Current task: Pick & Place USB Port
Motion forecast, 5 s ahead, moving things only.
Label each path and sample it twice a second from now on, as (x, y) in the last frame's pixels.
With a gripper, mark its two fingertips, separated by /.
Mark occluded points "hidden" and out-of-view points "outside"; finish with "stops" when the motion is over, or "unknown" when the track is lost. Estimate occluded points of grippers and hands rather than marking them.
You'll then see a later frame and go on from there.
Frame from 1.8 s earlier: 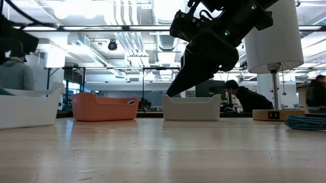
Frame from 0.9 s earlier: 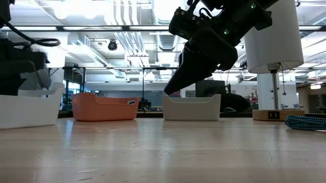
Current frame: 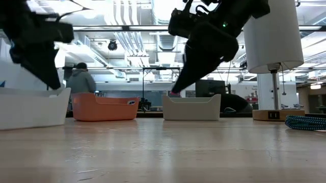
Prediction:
blue braided cable bundle: (309, 123) (309, 123) (309, 123) (309, 123) (307, 121) (302, 115) (264, 89) (197, 55) (174, 58) (168, 53) (163, 48)
robot's left gripper: (56, 87)/(58, 86) (72, 64)/(74, 63) (71, 65)/(73, 64) (73, 64)/(74, 63) (73, 64)/(75, 63) (76, 63)/(78, 62) (87, 56)/(89, 54) (97, 49)/(98, 48) (107, 63)/(106, 61) (125, 55)/(124, 51) (146, 48)/(146, 44)
robot's right gripper: (172, 91)/(172, 90) (209, 88)/(206, 90) (257, 96)/(252, 95) (313, 113)/(315, 112) (299, 126)/(302, 125) (292, 125)/(293, 125) (224, 75)/(225, 76) (172, 30)/(173, 32) (155, 29)/(155, 31) (154, 22)/(154, 24) (153, 19)/(153, 21)

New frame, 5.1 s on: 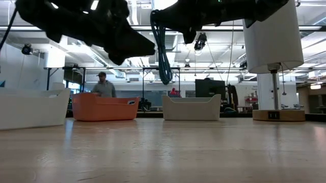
blue braided cable bundle: (161, 47) (161, 49) (161, 51) (161, 50) (145, 56) (100, 55) (60, 53) (34, 66) (21, 82) (21, 93) hidden
robot's left gripper: (151, 51)/(151, 47) (165, 59)/(167, 54) (165, 60)/(165, 60) (165, 60)/(165, 60) (149, 66)/(149, 66) (102, 64)/(102, 63) (59, 60)/(59, 60) (17, 67)/(17, 66) outside outside (33, 82)/(31, 82)
robot's right gripper: (153, 19)/(153, 21) (152, 23)/(152, 24) (152, 22)/(152, 24) (152, 22)/(153, 27) (157, 37)/(158, 44) (159, 42)/(160, 49) stops

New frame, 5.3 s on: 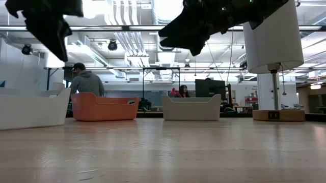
robot's left gripper: (64, 60)/(62, 60) (82, 35)/(80, 33) (82, 23)/(80, 20) (76, 26)/(73, 23) (75, 34)/(72, 31) (78, 36)/(76, 33) (79, 40)/(77, 38) (80, 45)/(79, 44) stops
robot's right gripper: (159, 37)/(160, 45) (177, 5)/(176, 16) outside/(197, 9) outside/(221, 9) (240, 9)/(233, 17) (251, 13)/(243, 21) (261, 21)/(252, 29) (263, 23)/(254, 30) (263, 33)/(254, 39) (264, 43)/(255, 48) (265, 53)/(256, 57)

